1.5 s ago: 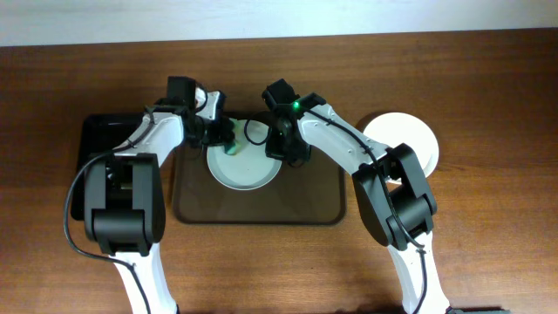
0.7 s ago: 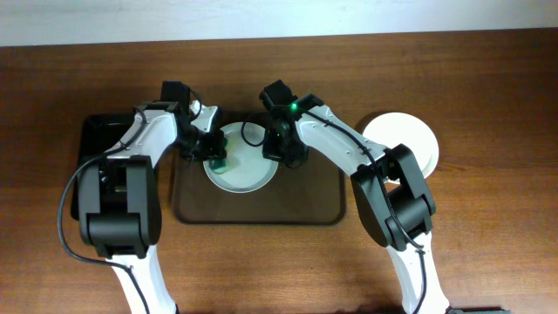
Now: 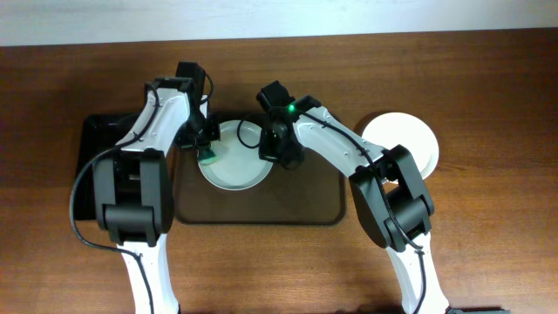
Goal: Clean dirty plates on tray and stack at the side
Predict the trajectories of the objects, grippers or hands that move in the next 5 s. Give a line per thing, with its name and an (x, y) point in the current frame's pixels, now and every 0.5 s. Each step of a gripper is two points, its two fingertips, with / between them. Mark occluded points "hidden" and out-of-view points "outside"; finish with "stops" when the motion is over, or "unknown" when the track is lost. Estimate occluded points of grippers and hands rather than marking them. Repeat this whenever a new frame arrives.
white plate: (235, 155) hidden hidden hidden hidden (329, 137) (385, 126) (400, 140) (398, 147) stops
green and yellow sponge: (208, 147) (197, 132) (185, 117) (186, 117) (188, 117) (188, 117) (188, 117) (188, 117) (150, 125) (136, 147) (144, 159)
robot's left gripper: (206, 147)/(206, 147) (184, 114)/(184, 114) (185, 113)/(185, 113) (185, 114)/(185, 114) (189, 113)/(189, 113) (189, 113)/(189, 113) (189, 113)/(189, 113) (189, 113)/(189, 113) (169, 116)/(169, 116) (113, 148)/(116, 147) (102, 163)/(141, 149)
robot's right gripper: (273, 160)/(274, 160) (289, 163)/(289, 163) (334, 128)/(334, 128) (317, 120)/(317, 120) (319, 122)/(319, 122) (350, 129)/(350, 129) (446, 132)/(447, 132) (431, 163)/(438, 166) (409, 141)/(437, 156) (355, 127)/(387, 134) (355, 131)/(388, 137)

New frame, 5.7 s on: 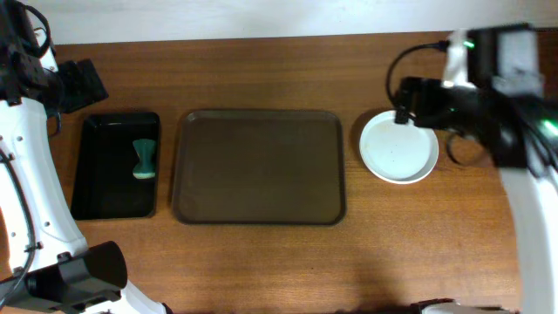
robot's left gripper: (46, 111)/(96, 89) (46, 111)/(96, 89) (46, 111)/(96, 89) (47, 111)/(97, 89) (47, 110)/(97, 89) (47, 110)/(97, 89) (48, 110)/(98, 89) (30, 89)/(96, 69) (90, 172)/(141, 158) (112, 202)/(160, 191) (117, 206)/(165, 197)
robot's right gripper: (392, 97)/(445, 101) (439, 152)/(505, 154) (457, 127)/(527, 128) (408, 169)/(459, 166) (398, 185)/(445, 182) (393, 190)/(439, 187) stops

